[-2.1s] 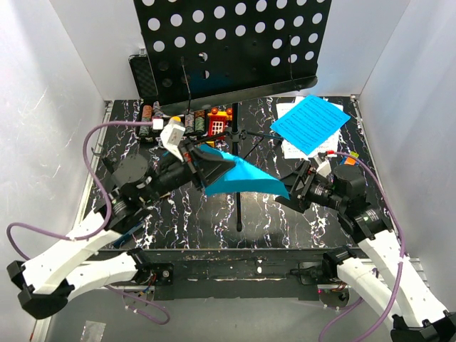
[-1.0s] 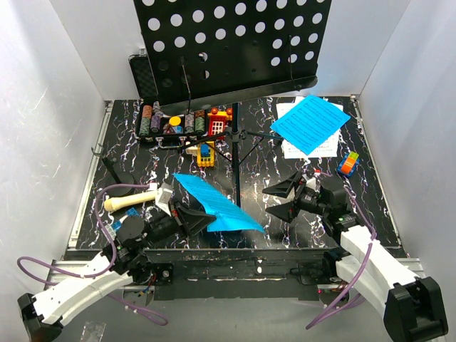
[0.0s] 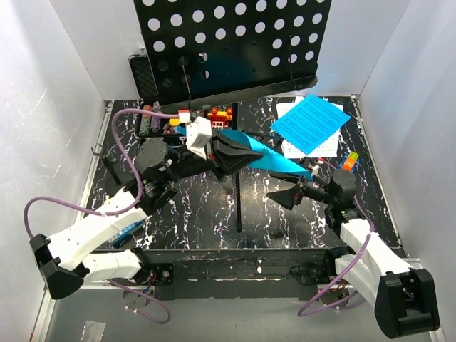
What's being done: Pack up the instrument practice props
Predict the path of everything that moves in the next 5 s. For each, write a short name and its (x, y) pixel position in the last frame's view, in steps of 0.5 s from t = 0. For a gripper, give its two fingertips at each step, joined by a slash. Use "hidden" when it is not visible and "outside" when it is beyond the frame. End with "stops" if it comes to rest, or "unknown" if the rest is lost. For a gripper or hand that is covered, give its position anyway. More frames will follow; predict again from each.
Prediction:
blue sheet of music: (260, 154) (257, 155) (253, 157) (255, 158) (252, 160) (250, 158) (247, 161) (242, 171) (246, 187) (234, 181) (240, 177)
robot's left gripper: (263, 151)/(264, 154) (255, 192)/(255, 194) (250, 197)/(250, 199) (231, 198)/(231, 200) (232, 201)/(232, 203) (228, 201)/(228, 203) (227, 199)/(227, 200) (233, 200)/(233, 202) (232, 195)/(232, 197) (230, 196)/(229, 199) (221, 188)/(220, 215)
robot's right gripper: (270, 174)/(267, 193) (273, 165)/(266, 185) (278, 161)/(268, 179) (280, 160)/(269, 176) (284, 158)/(271, 171) (287, 156)/(272, 166) (287, 147)/(272, 158) (279, 162)/(267, 169) (263, 176)/(259, 185) (258, 179)/(258, 179) (260, 179)/(260, 179)

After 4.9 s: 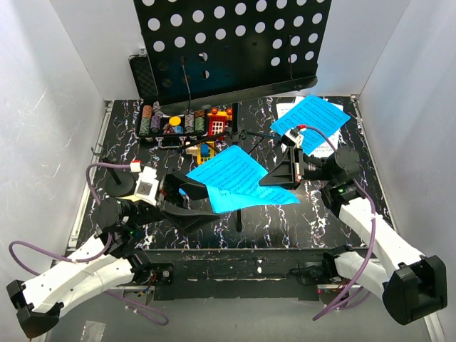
blue sheet of music: (237, 181) (258, 150) (283, 164) (315, 119) (312, 109) (313, 121) (314, 127) stops
robot's left gripper: (222, 190)/(221, 213) (191, 179)/(198, 208) (195, 174)/(208, 192) (204, 177)/(216, 194) (211, 176)/(225, 191) (221, 179)/(237, 192) (224, 181)/(240, 193) (214, 175)/(234, 181) (214, 164)/(234, 172) (237, 130)/(257, 142) (239, 120)/(248, 124)
robot's right gripper: (259, 181)/(259, 181) (279, 153)/(279, 153) (303, 167)/(303, 167) (327, 119)/(327, 119) (327, 90)/(327, 90) (328, 131)/(328, 131) (329, 130)/(335, 138) (331, 113)/(340, 128) (309, 137)/(318, 148) (282, 153)/(291, 158) (273, 170)/(282, 174)

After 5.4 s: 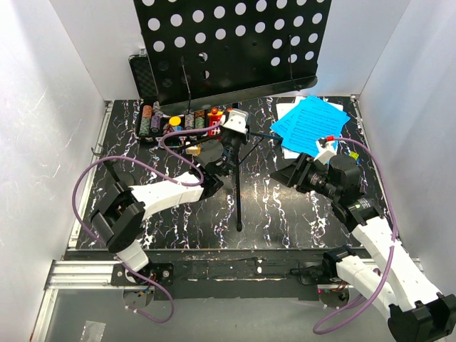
black perforated music stand: (232, 56) (229, 53) (226, 51) (227, 51) (225, 47) (225, 51) (227, 51) (228, 52) (225, 60) (225, 64) (226, 66)
robot's left gripper: (241, 109)/(248, 111) (241, 107)/(244, 108) (239, 108)/(241, 109) (223, 114)/(241, 121) (225, 100)/(242, 105) (226, 107)/(237, 110) (232, 101)/(239, 103) (237, 102)/(242, 105) (237, 113)/(241, 116) (237, 119)/(242, 123) (239, 125)/(243, 129)
robot's right gripper: (272, 174)/(281, 177) (271, 174)/(280, 178) (271, 174)/(280, 177) (271, 173)/(280, 176) (271, 174)/(280, 176) (270, 175)/(279, 177) (270, 175)/(279, 178) (270, 180)/(280, 182) (269, 179)/(279, 181) (264, 170)/(275, 173) (247, 153)/(255, 161)

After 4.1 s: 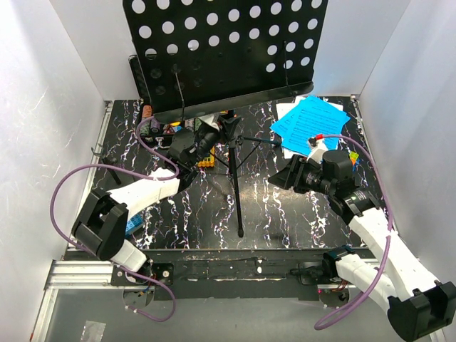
black perforated music stand: (224, 61) (225, 64) (226, 66) (227, 69) (221, 71) (219, 72) (221, 70) (226, 67) stops
robot's left gripper: (237, 114)/(241, 117) (238, 120)/(242, 124) (239, 126)/(244, 129) stops
robot's right gripper: (269, 179)/(279, 180) (262, 168)/(273, 171) (246, 152)/(254, 159) (236, 151)/(241, 154) (236, 152)/(239, 153) (236, 151)/(240, 151) (237, 148)/(240, 146) (239, 143)/(241, 142) (242, 148)/(257, 141) (247, 156)/(260, 162) (242, 147)/(248, 158)

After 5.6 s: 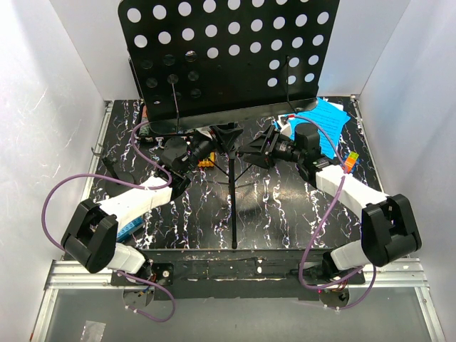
robot's right gripper: (240, 149)/(244, 157) (238, 149)/(240, 153) (238, 150)/(241, 150) (240, 142)/(240, 142) (243, 153)/(261, 146) (246, 156)/(256, 158) (238, 153)/(246, 158) (236, 154)/(241, 156) (239, 150)/(244, 153) (240, 150)/(242, 152) (242, 151)/(244, 149)

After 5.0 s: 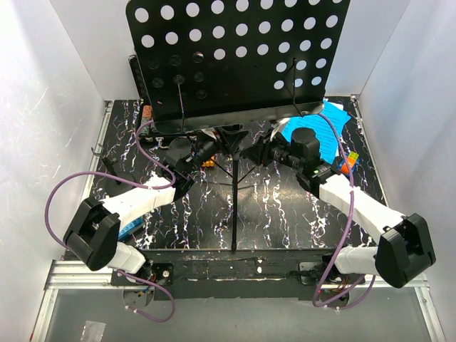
black perforated music stand: (235, 71) (236, 71) (236, 71) (236, 71) (239, 76) (239, 77) (241, 79) (240, 76) (239, 74) (241, 76) (242, 77)
robot's right gripper: (242, 151)/(244, 149) (242, 149)/(242, 149) (240, 164)/(259, 151) (239, 153)/(247, 156) (239, 157)/(243, 159) (244, 157)/(247, 160) (245, 158)/(247, 160) (243, 156)/(248, 154) (244, 154)/(246, 151) (247, 159)/(266, 151) (244, 161)/(250, 165)

